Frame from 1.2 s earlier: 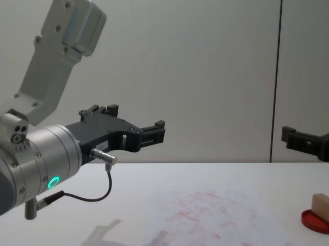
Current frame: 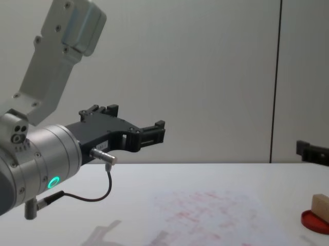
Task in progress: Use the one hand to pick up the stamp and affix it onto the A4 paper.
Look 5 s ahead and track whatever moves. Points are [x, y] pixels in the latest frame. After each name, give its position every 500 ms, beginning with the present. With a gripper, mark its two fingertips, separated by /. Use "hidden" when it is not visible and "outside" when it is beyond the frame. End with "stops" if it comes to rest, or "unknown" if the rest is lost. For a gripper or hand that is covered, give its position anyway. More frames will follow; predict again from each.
wooden block stamp: [326, 210] [326, 210] [326, 210] [326, 210] [326, 209] [321, 204] [303, 193] [276, 202] [266, 218] [264, 228] [262, 231]
right gripper: [300, 148]/[328, 140] [309, 173]/[328, 166] [309, 195]/[328, 188] [308, 207]/[328, 199] [314, 208]/[328, 202] [316, 202]/[327, 198] [297, 191]/[313, 188] [271, 201]/[287, 197] [261, 216]/[276, 212] [259, 227]/[274, 222] [258, 230]/[273, 226]

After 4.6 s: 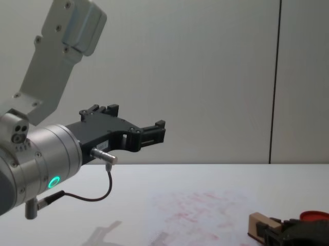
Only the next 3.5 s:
wooden block stamp: [264, 230] [262, 232] [283, 214] [303, 196] [324, 178] [328, 193] [328, 203] [328, 210]
right gripper: [259, 229]/[274, 224] [258, 231]/[272, 226] [278, 212]/[291, 208] [299, 194]/[310, 190] [319, 175]/[328, 172] [327, 192]/[328, 189] [324, 202]/[328, 198] [320, 209]/[328, 204]

